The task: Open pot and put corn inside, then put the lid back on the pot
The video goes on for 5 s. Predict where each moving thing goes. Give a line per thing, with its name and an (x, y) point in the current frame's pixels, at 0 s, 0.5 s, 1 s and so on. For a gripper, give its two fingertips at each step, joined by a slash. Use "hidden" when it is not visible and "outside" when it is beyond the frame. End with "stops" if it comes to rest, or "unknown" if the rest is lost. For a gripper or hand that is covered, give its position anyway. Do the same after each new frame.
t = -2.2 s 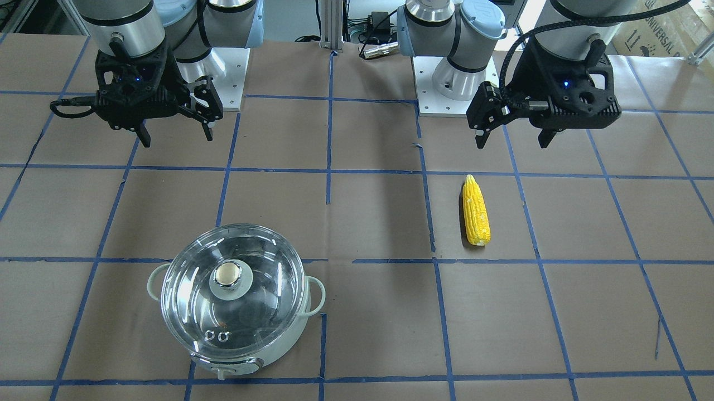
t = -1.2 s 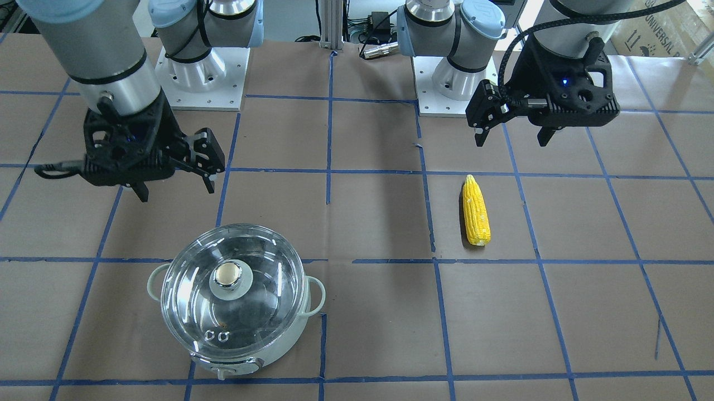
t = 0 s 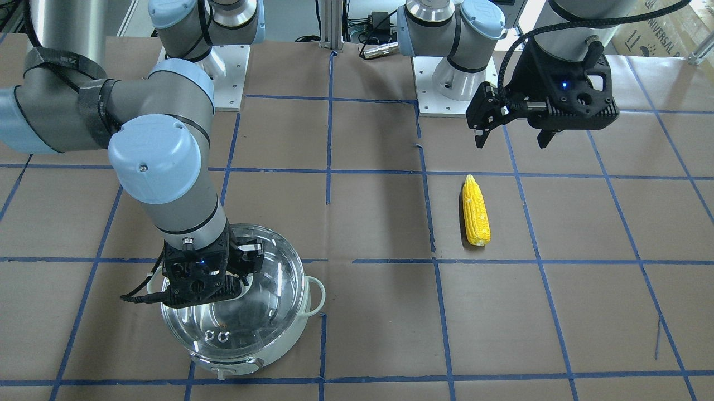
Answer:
glass pot lid: (233, 290) (230, 285) (201, 242) (164, 183) (158, 165) (158, 157) (156, 153) (154, 152) (151, 151) stops
yellow corn cob: (475, 212) (475, 212) (475, 212) (475, 212) (474, 212) (472, 212) (439, 221) (381, 239) (335, 256) (288, 274) (249, 289)
robot's left gripper: (538, 145)/(481, 145) (539, 146)/(482, 146) (537, 167)/(487, 164) (510, 192)/(470, 190) (493, 215)/(457, 212) (484, 220)/(462, 219) (458, 223)/(447, 223) (383, 244)/(371, 242) (297, 272)/(282, 269) (253, 294)/(239, 291) (254, 304)/(240, 301)
robot's right gripper: (246, 281)/(213, 287) (242, 275)/(214, 280) (222, 231)/(190, 237) (172, 165)/(138, 169) (166, 141)/(134, 144) (164, 139)/(132, 141) (164, 137)/(132, 140) (159, 137)/(128, 139) stops

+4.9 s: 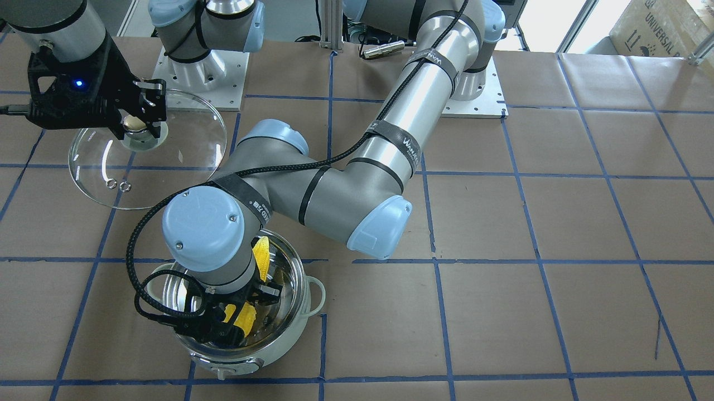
glass pot lid: (147, 149) (148, 149) (151, 152) (171, 185) (196, 227) (221, 270) (228, 280) (229, 282) stops
robot's left gripper: (253, 303)/(240, 300) (265, 306)/(231, 299) (305, 292)/(252, 284) (367, 267)/(309, 259) (458, 206)/(401, 201) (502, 156)/(447, 153) (512, 153)/(458, 153) stops
robot's right gripper: (155, 135)/(124, 137) (155, 135)/(124, 137) (157, 137)/(126, 139) (180, 171)/(149, 174) (204, 229)/(173, 234) (230, 267)/(200, 274) (238, 271)/(209, 278) (239, 271)/(210, 279) (241, 275)/(212, 282) stops

